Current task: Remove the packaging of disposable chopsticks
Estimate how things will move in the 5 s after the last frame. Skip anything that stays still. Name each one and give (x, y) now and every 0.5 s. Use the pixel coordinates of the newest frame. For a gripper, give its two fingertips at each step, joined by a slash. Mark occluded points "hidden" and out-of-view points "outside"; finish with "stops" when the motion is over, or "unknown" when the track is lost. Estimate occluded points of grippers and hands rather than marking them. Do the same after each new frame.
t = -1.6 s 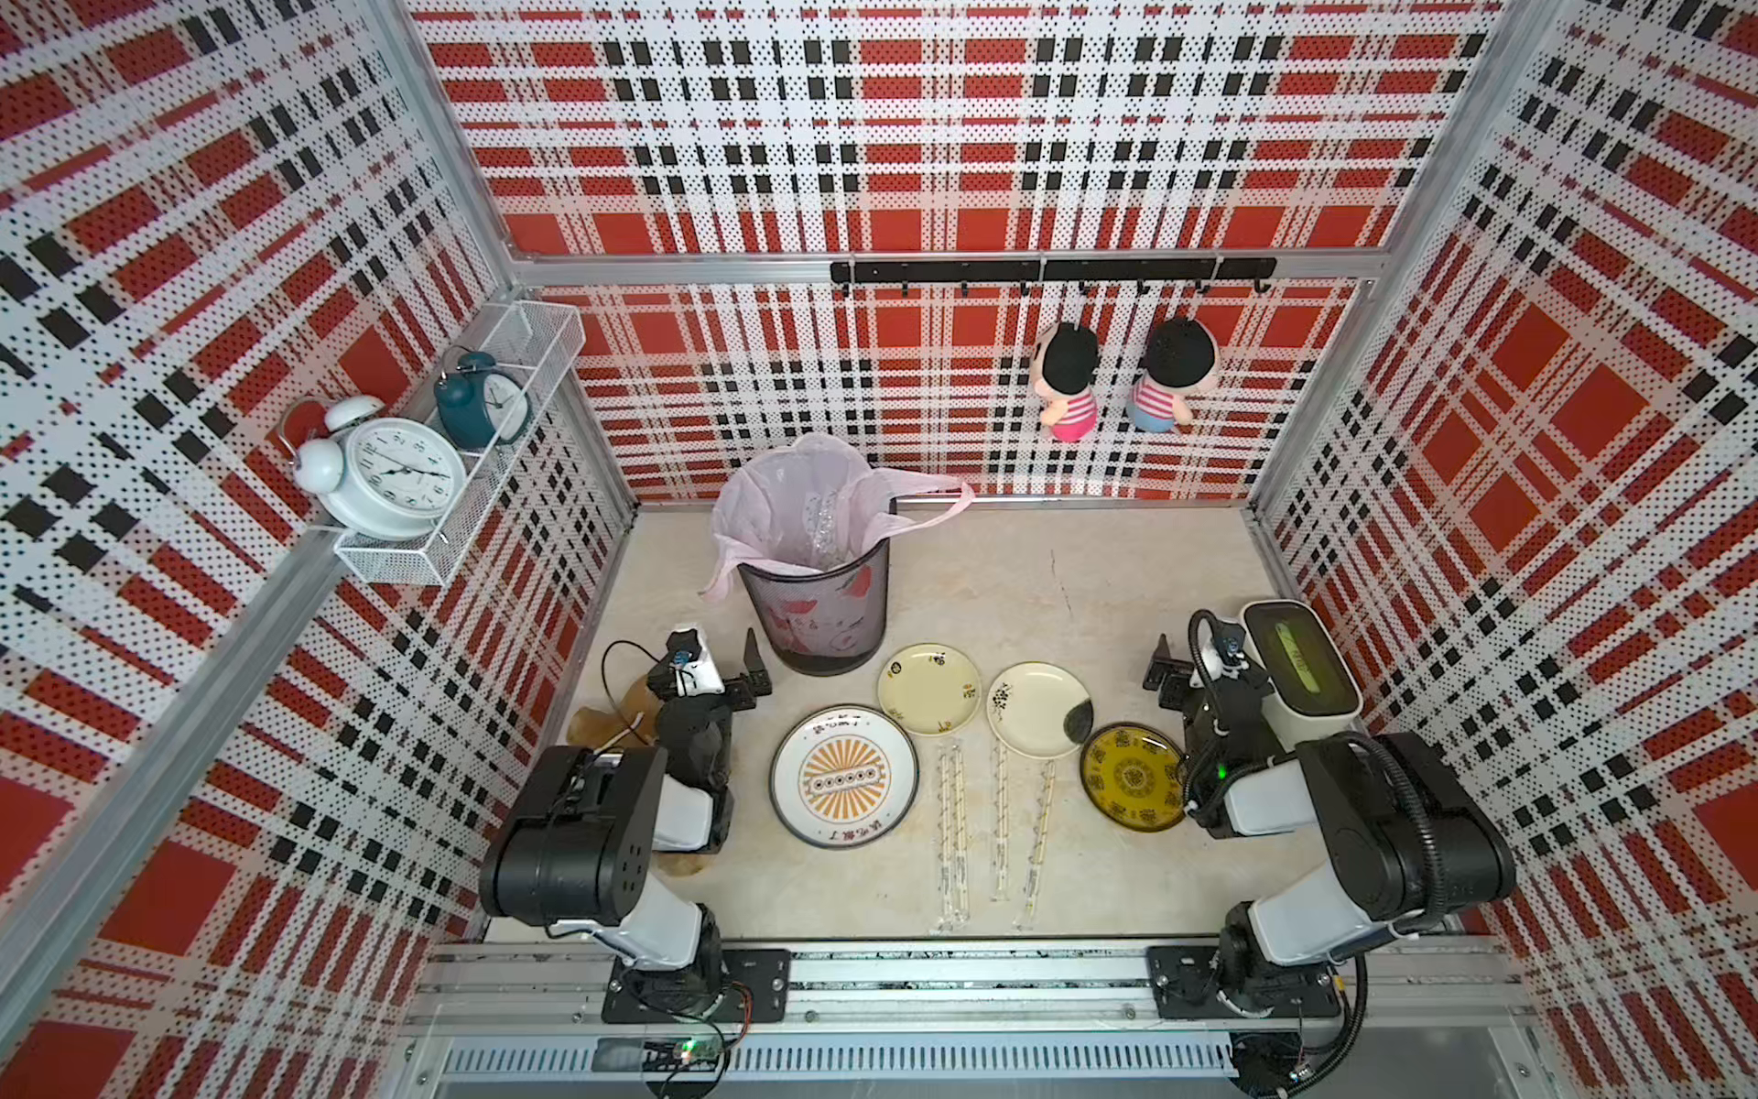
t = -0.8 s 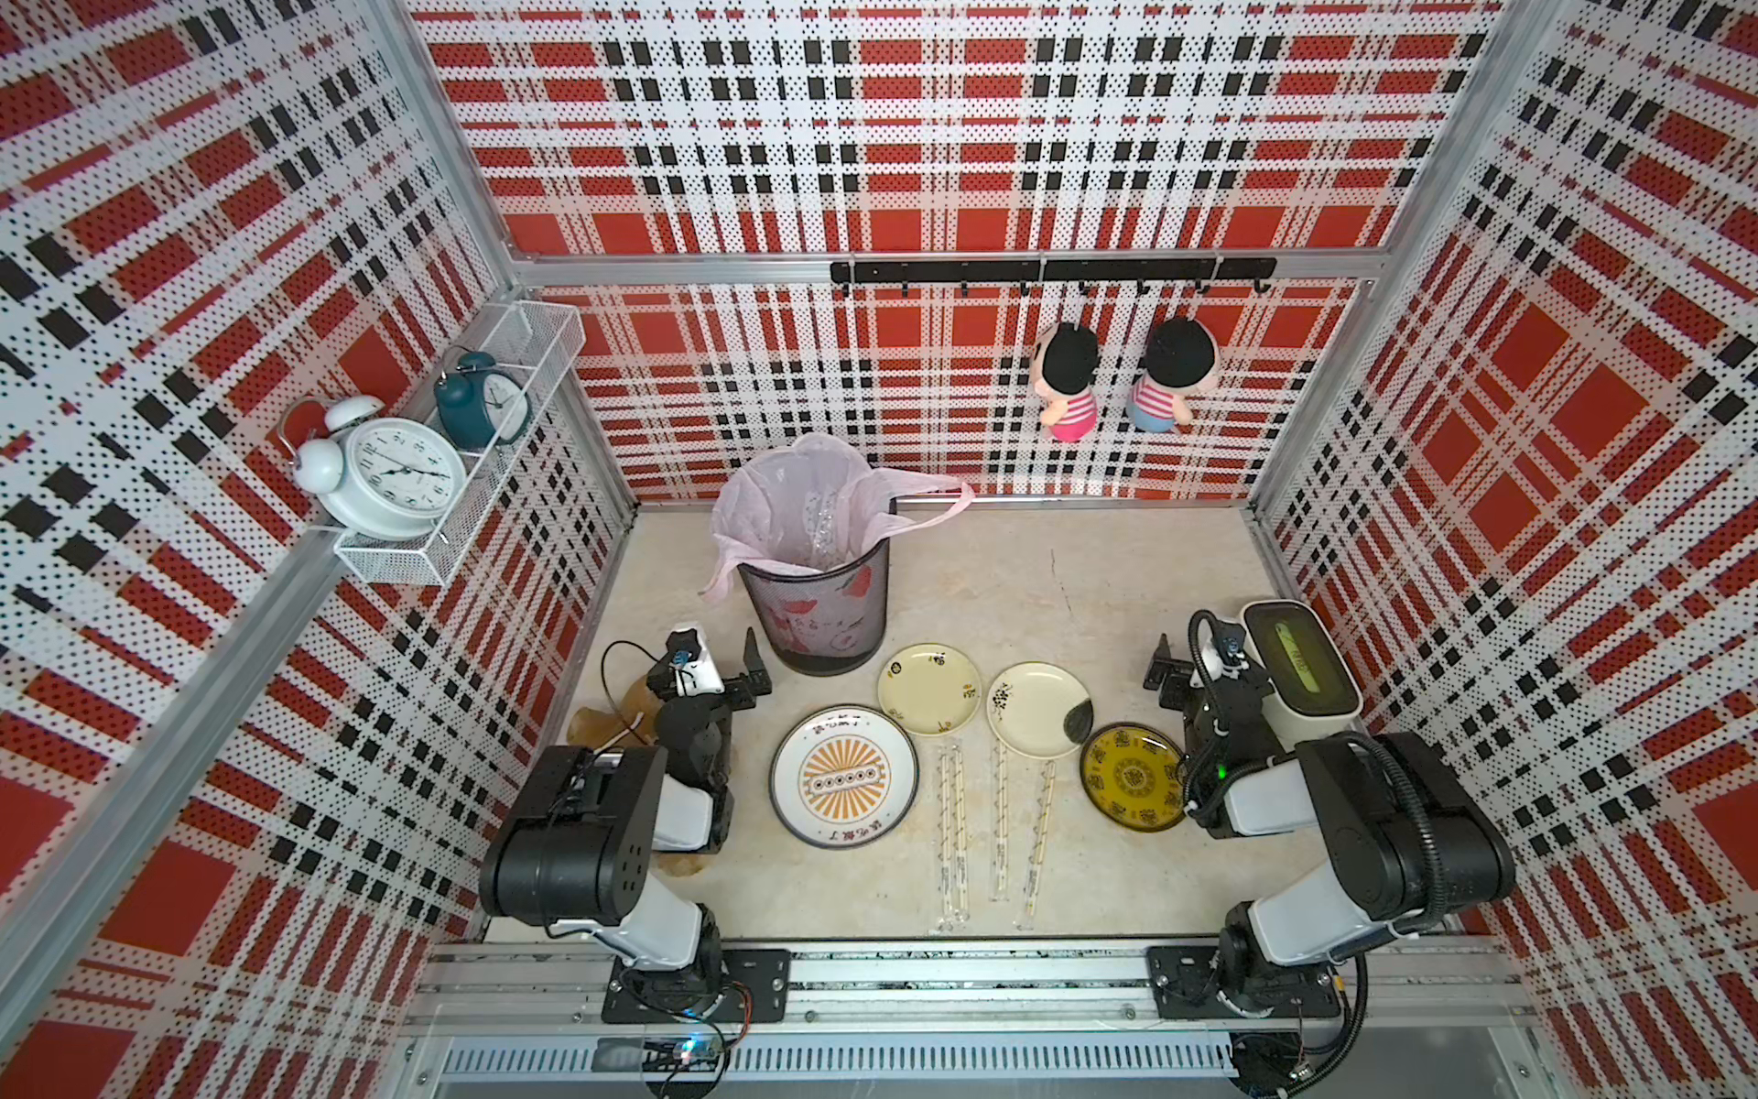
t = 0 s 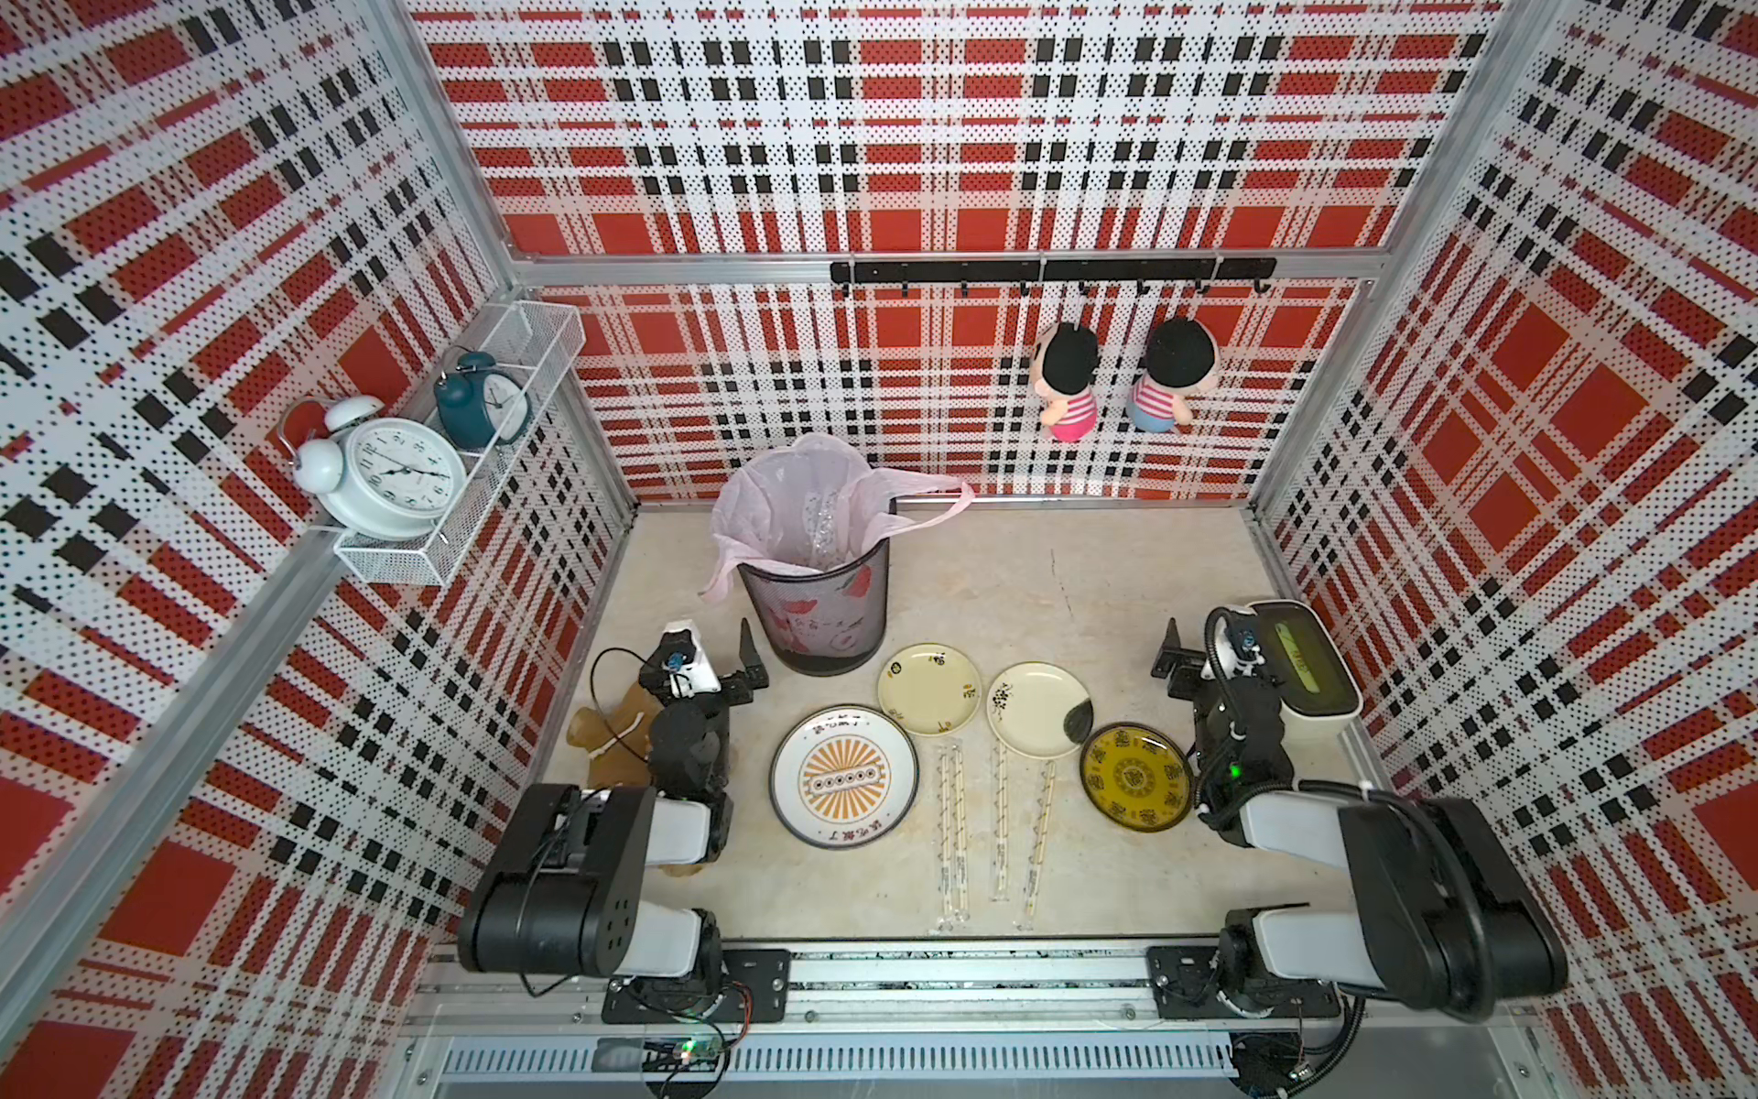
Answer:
robot's left gripper: (674, 634)/(746, 623) (662, 619)/(740, 606) (698, 630)/(752, 619) (859, 666)/(914, 682) (902, 703)/(959, 728) (904, 707)/(957, 733) (893, 708)/(944, 731) stops
robot's right gripper: (1175, 621)/(1248, 634) (1171, 591)/(1236, 603) (1129, 661)/(1180, 664) (1044, 772)/(1088, 765) (1032, 804)/(1063, 800) (1027, 803)/(1049, 800) (1007, 791)/(1016, 789) (1002, 801)/(1024, 793) (1017, 812)/(1028, 809) (1016, 805)/(1037, 797) (1023, 838)/(1049, 828)

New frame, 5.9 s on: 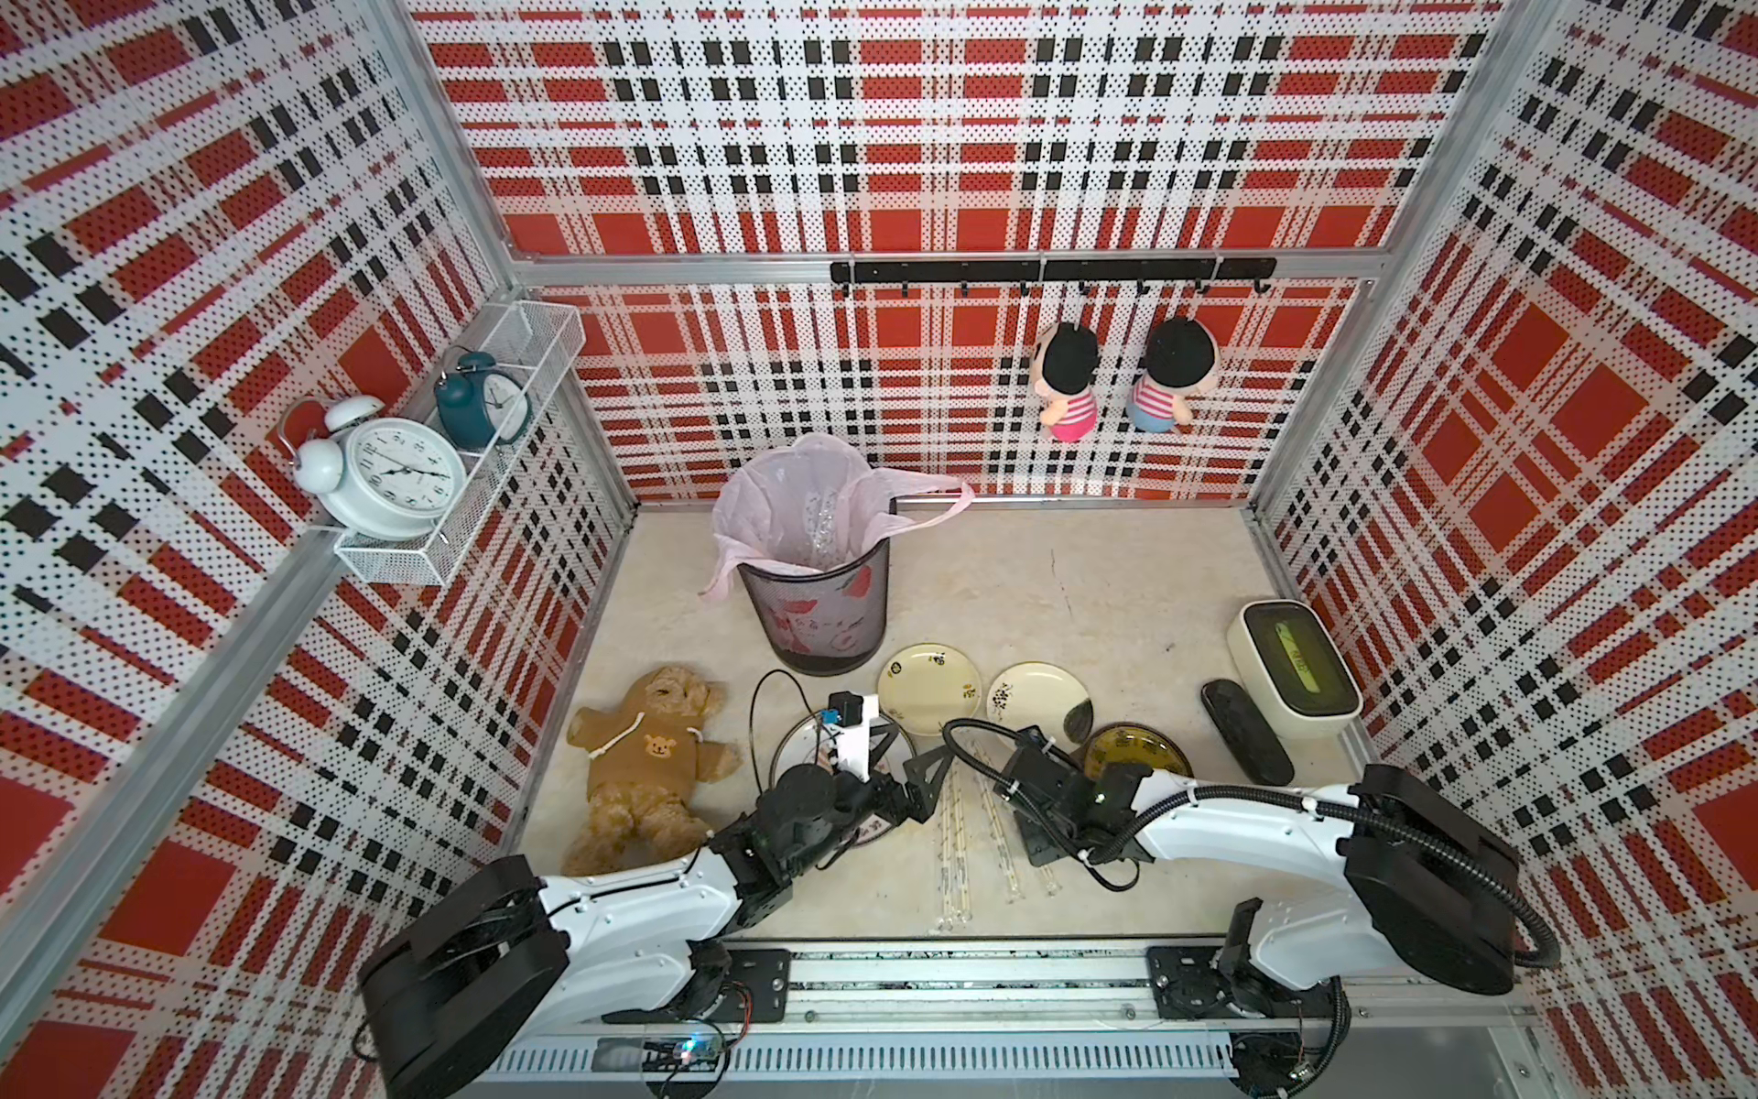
wooden disposable chopsticks: (1022, 816) (1020, 814) (1019, 813) (1018, 812) (1015, 805) (1012, 787) (1007, 761) (1003, 734) (1000, 715) stops
clear plastic chopstick wrapper: (1025, 822) (1023, 820) (1022, 819) (1021, 818) (1017, 809) (1012, 790) (1007, 764) (1003, 736) (1000, 718) stops
robot's left gripper: (899, 727)/(952, 750) (902, 727)/(955, 750) (897, 726)/(950, 747) (897, 726)/(949, 747) (904, 731)/(954, 753) (911, 730)/(961, 751) (950, 696)/(992, 714) (977, 668)/(1001, 678) (992, 667)/(996, 668) (998, 669)/(1001, 670) (1007, 668)/(1010, 672)
robot's right gripper: (1044, 822)/(1045, 822) (1029, 832)/(1053, 822) (1023, 862)/(1053, 846) (1028, 857)/(1042, 850) (1036, 847)/(1039, 846) (1036, 834)/(1039, 833) (1018, 783)/(1020, 781) (1011, 765)/(1013, 764) (1009, 760)/(1011, 759) (992, 778)/(1040, 736) (1003, 779)/(1028, 730)

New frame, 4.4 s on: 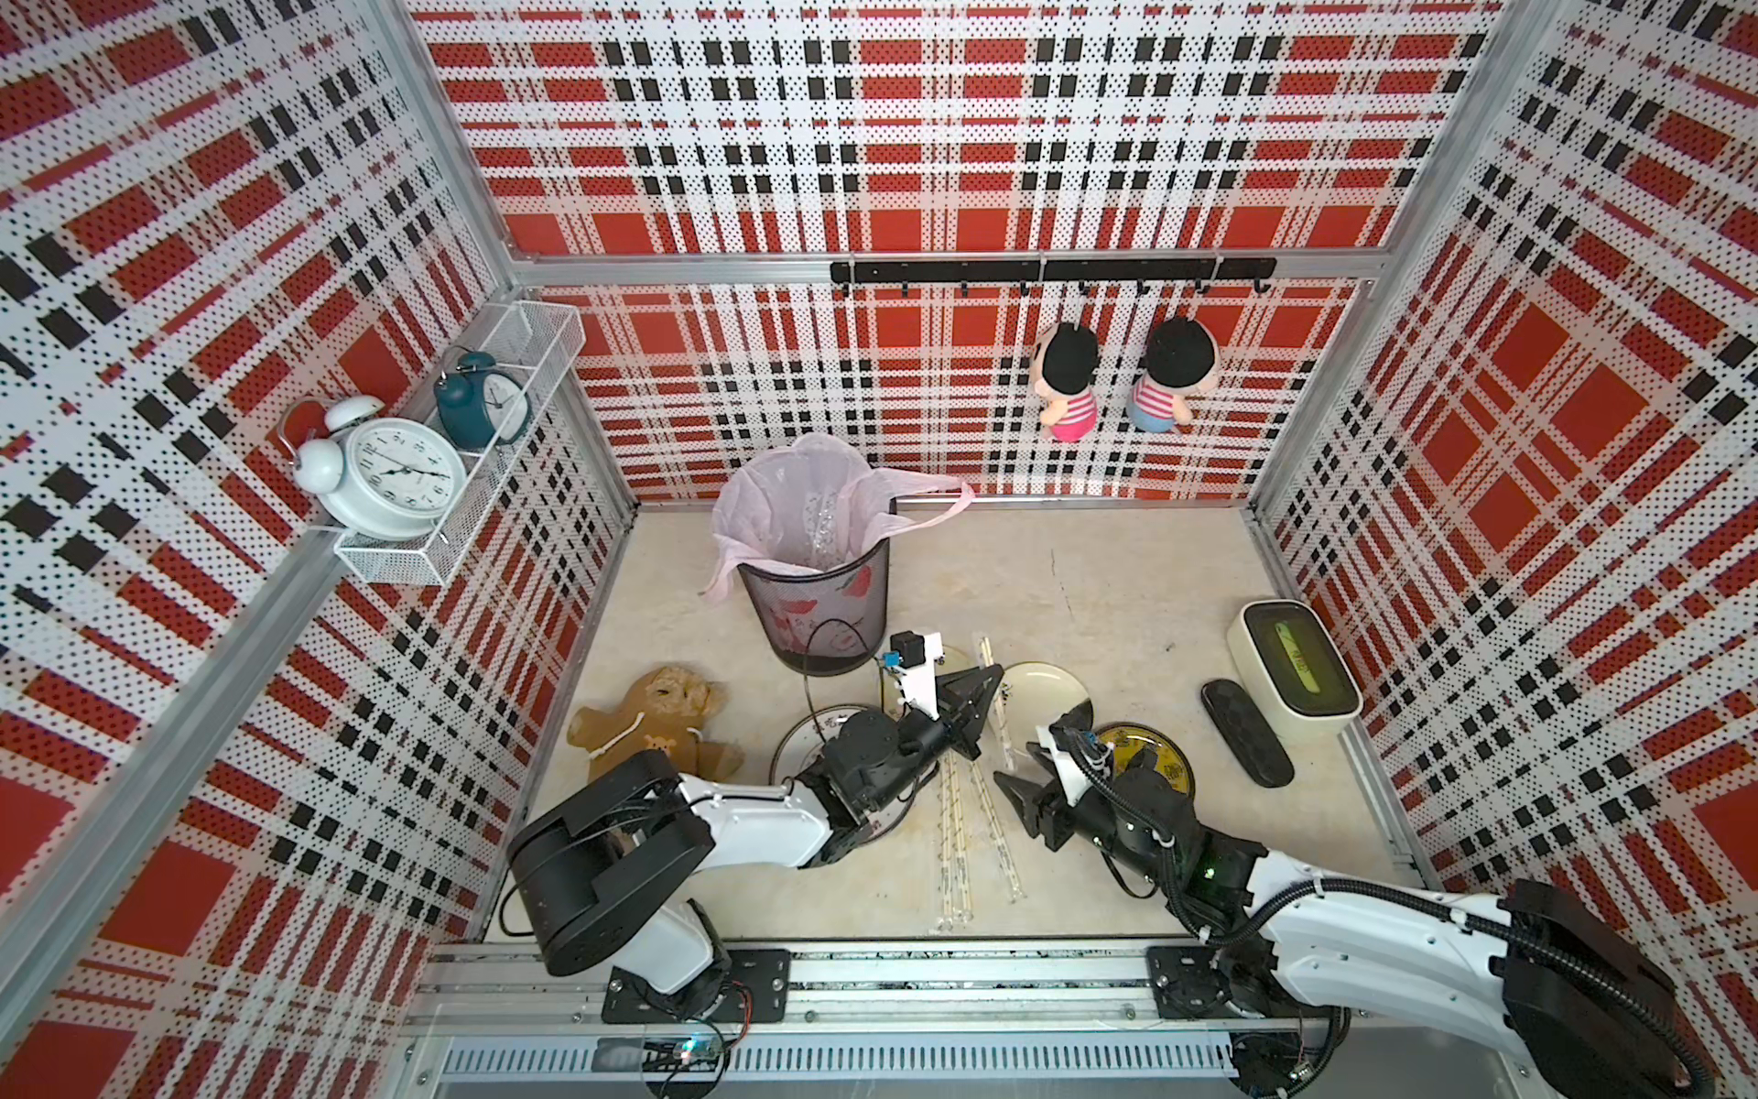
robot's right gripper: (996, 775)/(1028, 748) (1010, 773)/(1041, 722) (994, 773)/(1000, 756) stops

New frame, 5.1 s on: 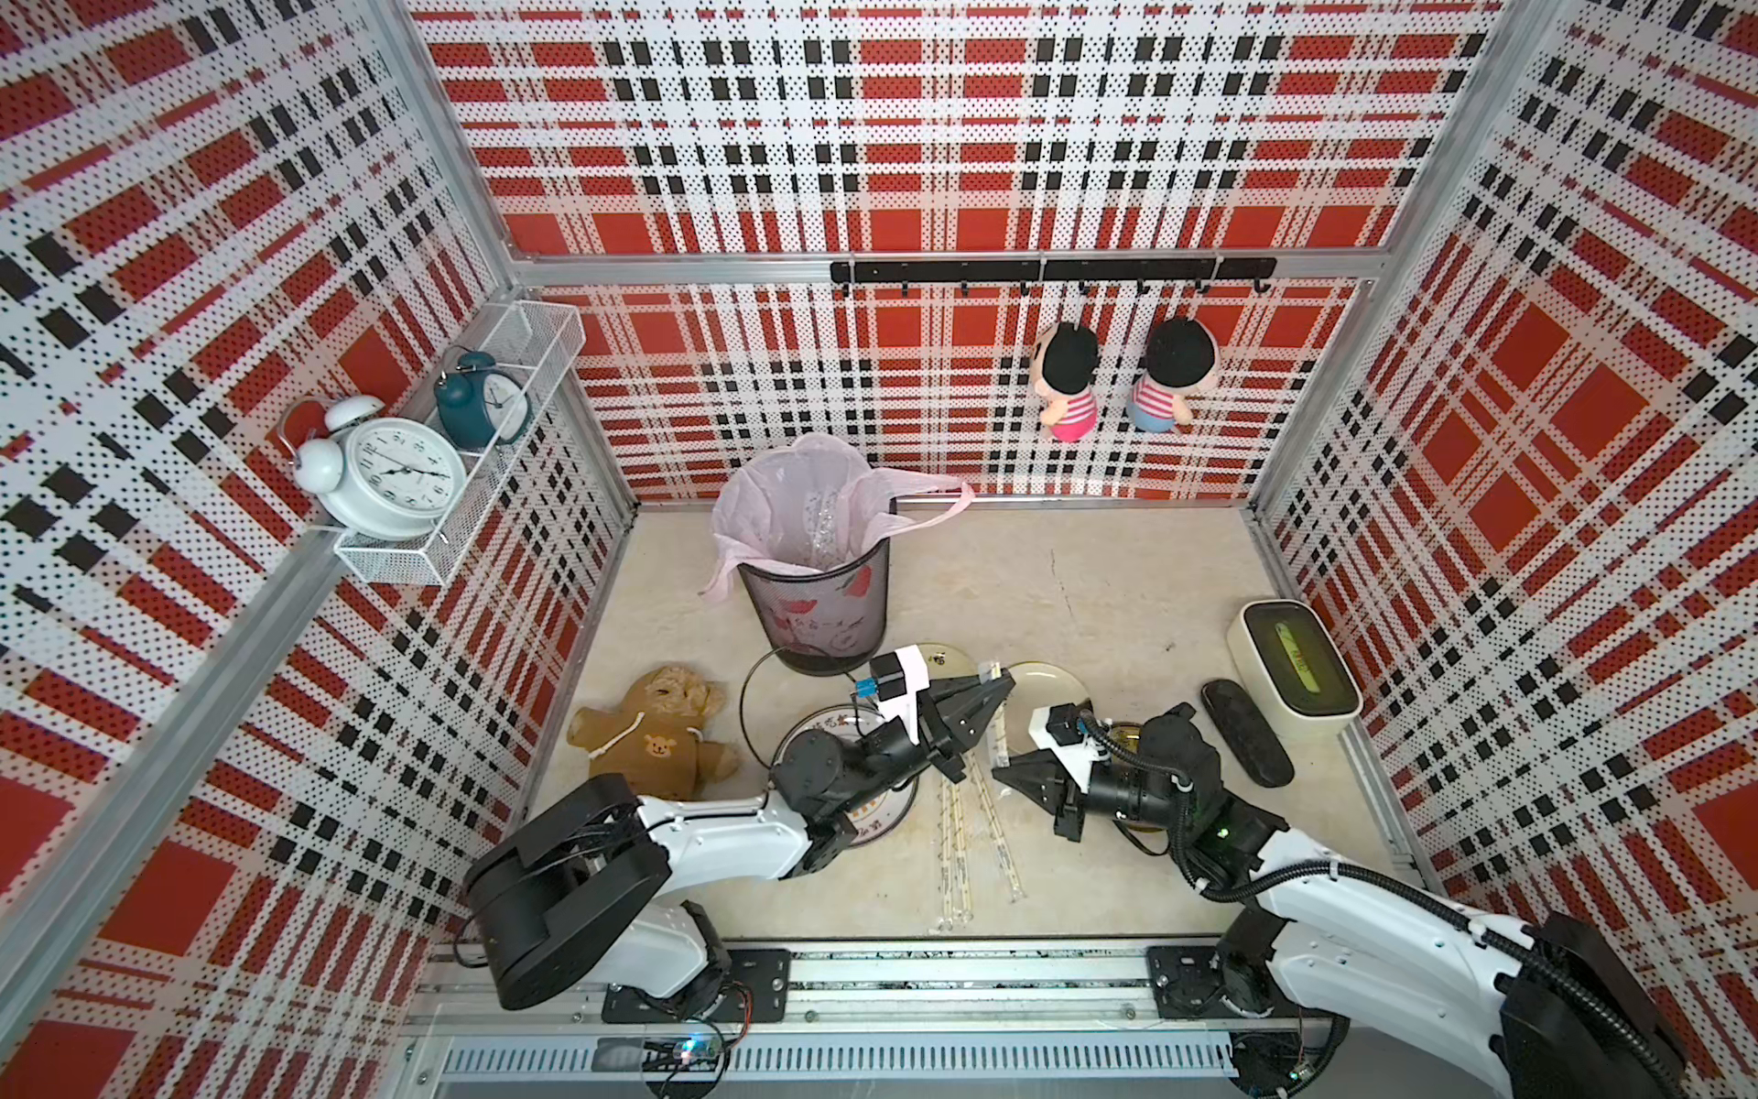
wooden disposable chopsticks: (997, 717) (1000, 714) (1000, 714) (1008, 694) (1019, 702) (1035, 703) (1029, 700) (1018, 698) (991, 702) (990, 713) (994, 717)
clear plastic chopstick wrapper: (997, 720) (1000, 720) (1000, 720) (1006, 734) (1014, 738) (1024, 735) (1021, 732) (1010, 741) (985, 750) stops
robot's left gripper: (1013, 683)/(1016, 688) (1017, 684)/(1019, 689) (1017, 684)/(1020, 690) (1021, 716)/(1023, 719) (1026, 724)/(1035, 745) (1018, 679)/(1045, 732) (1038, 691)/(1046, 705) (1029, 716)/(1031, 722) (1000, 725)/(1002, 729) (1003, 737)/(1006, 742) (1006, 742)/(1009, 746)
robot's right gripper: (993, 770)/(993, 768) (997, 767)/(997, 765) (997, 767)/(998, 764) (996, 740)/(997, 738) (1008, 744)/(1009, 741) (1012, 737)/(1014, 734) (1007, 747)/(1008, 744) (1002, 760)/(1007, 744) (1000, 737)/(1024, 672) (988, 720)/(993, 695) (988, 717)/(988, 713)

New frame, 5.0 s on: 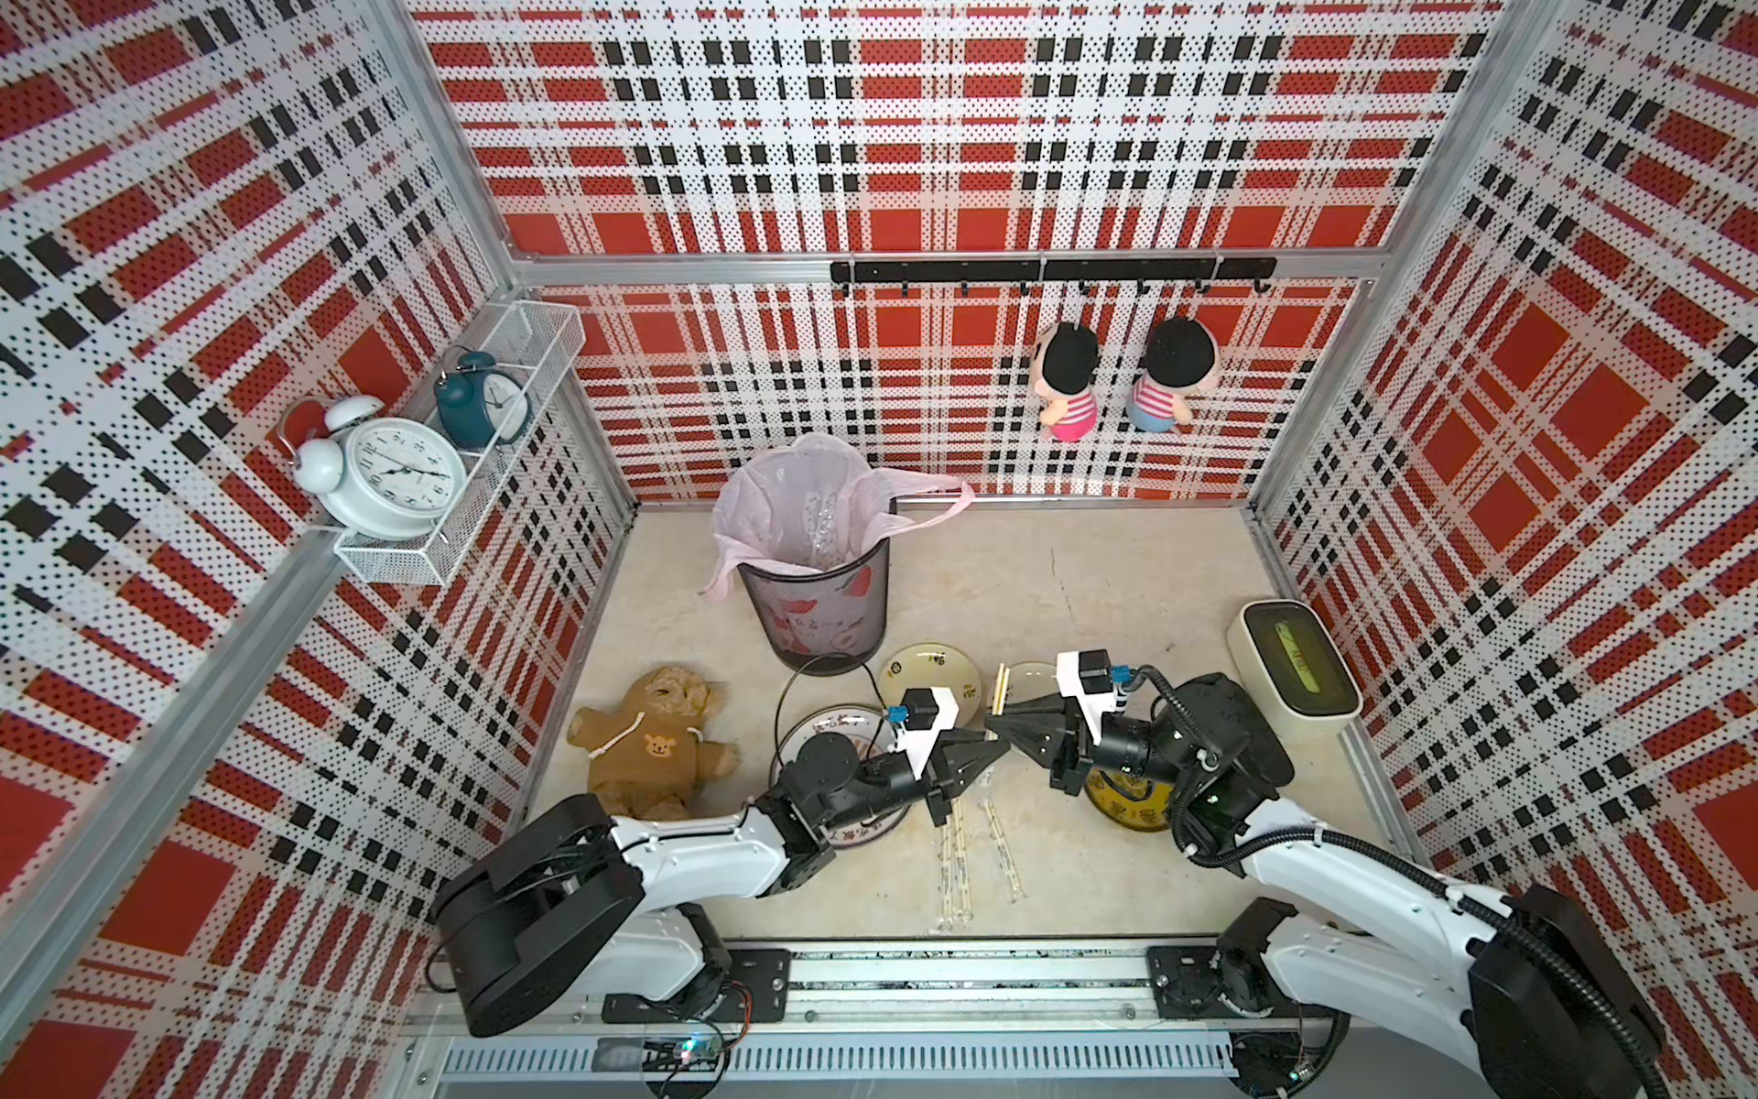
wooden disposable chopsticks: (994, 717) (1000, 717) (997, 712) (1009, 680) (1036, 662) (1077, 679) (1080, 695) stops
clear plastic chopstick wrapper: (986, 758) (992, 758) (992, 758) (992, 786) (961, 720) (854, 514) hidden hidden hidden hidden hidden
robot's left gripper: (1006, 742)/(1009, 746) (1010, 741)/(1012, 746) (1008, 739)/(1010, 745) (997, 769)/(1000, 775) (956, 691)/(958, 693) (850, 475)/(853, 475) (804, 483)/(807, 483) (780, 476)/(803, 471) (783, 483)/(837, 474) (815, 452)/(819, 452) (763, 480)/(835, 469)
robot's right gripper: (988, 717)/(988, 713) (991, 716)/(992, 713) (989, 708)/(990, 705) (1002, 669)/(1003, 665) (1030, 654)/(1032, 652) (1070, 668)/(1073, 666) (1074, 680)/(1076, 679) stops

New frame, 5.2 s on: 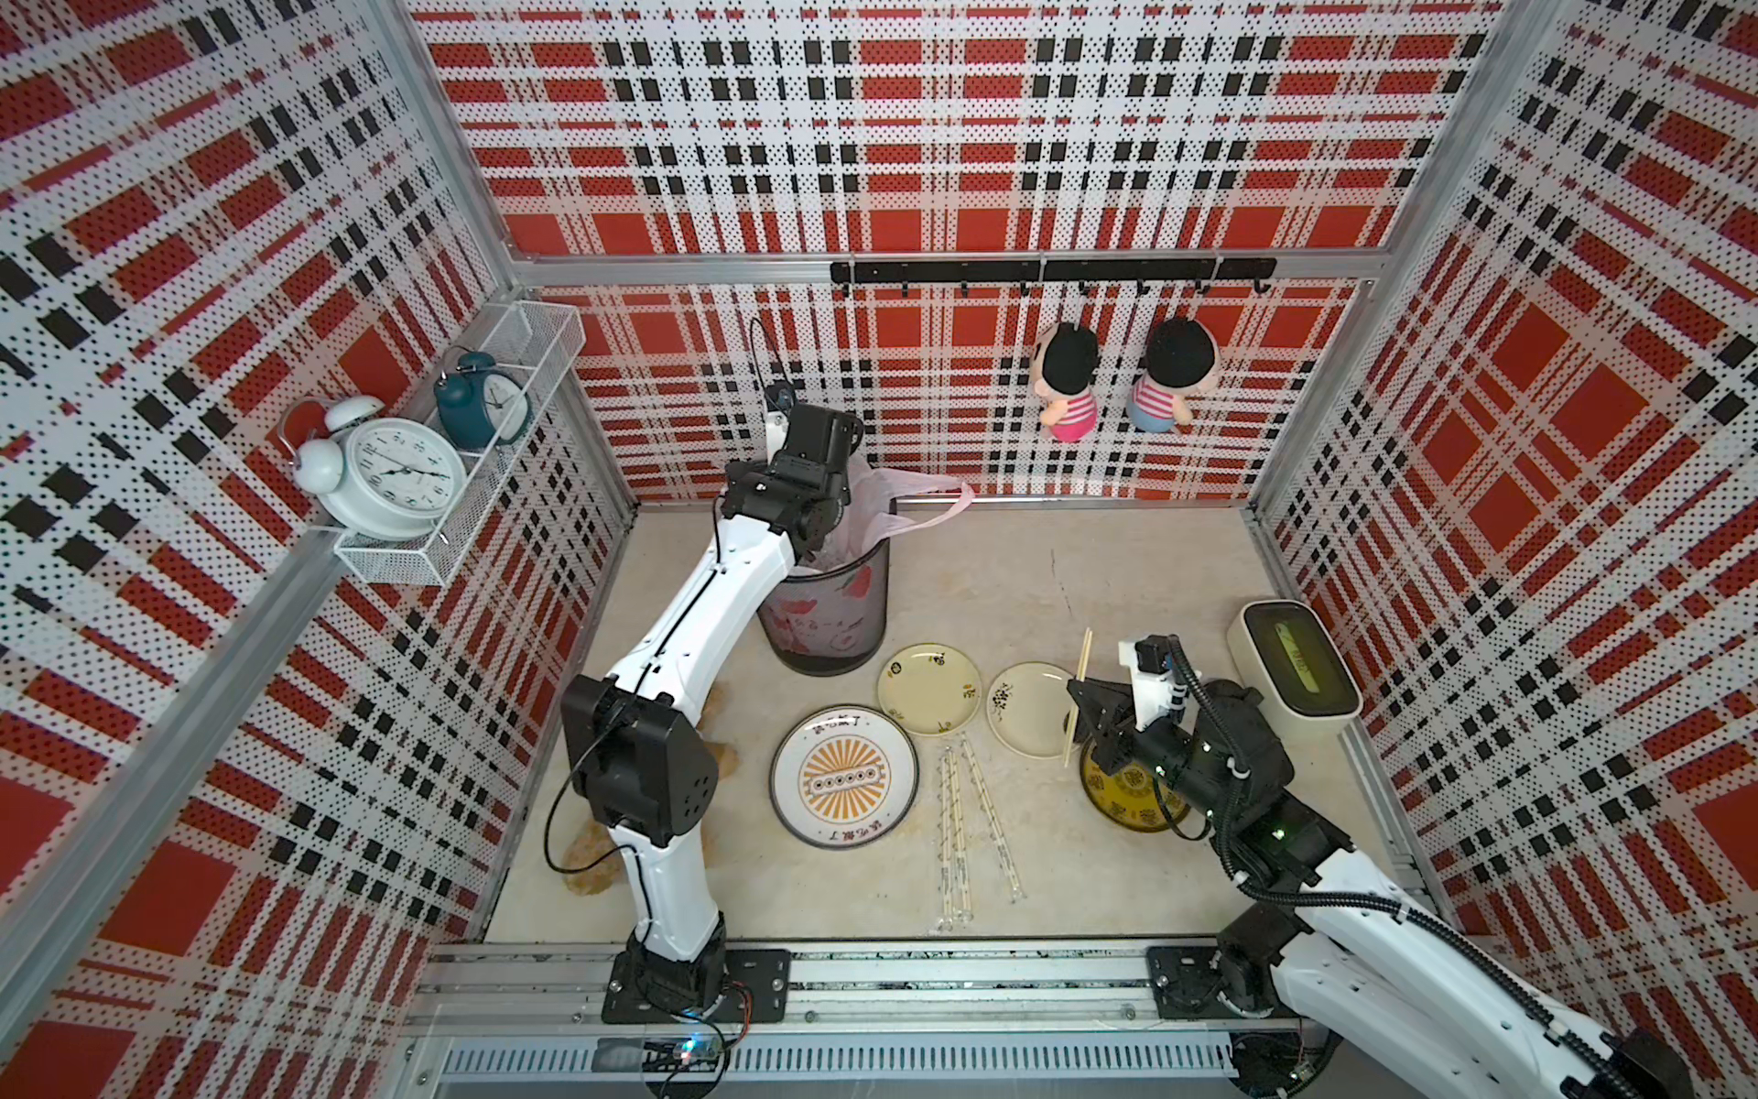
wooden disposable chopsticks: (1077, 698) (1077, 698) (1073, 699) (1078, 701) (1107, 714) (1122, 750) (1127, 765) (1131, 769) stops
robot's left gripper: (744, 480)/(816, 469) (782, 493)/(852, 491) (765, 497)/(839, 488) (876, 564)/(955, 575) (991, 682)/(1057, 720) (1040, 732)/(1097, 770) (1070, 745)/(1126, 783) stops
robot's right gripper: (1072, 683)/(1074, 682) (1071, 684)/(1074, 683) (1068, 687)/(1071, 686) (1066, 680)/(1068, 679) (1107, 690)/(1108, 691) (1119, 739)/(1121, 741) (1125, 745)/(1127, 746) (1131, 748)/(1133, 749) stops

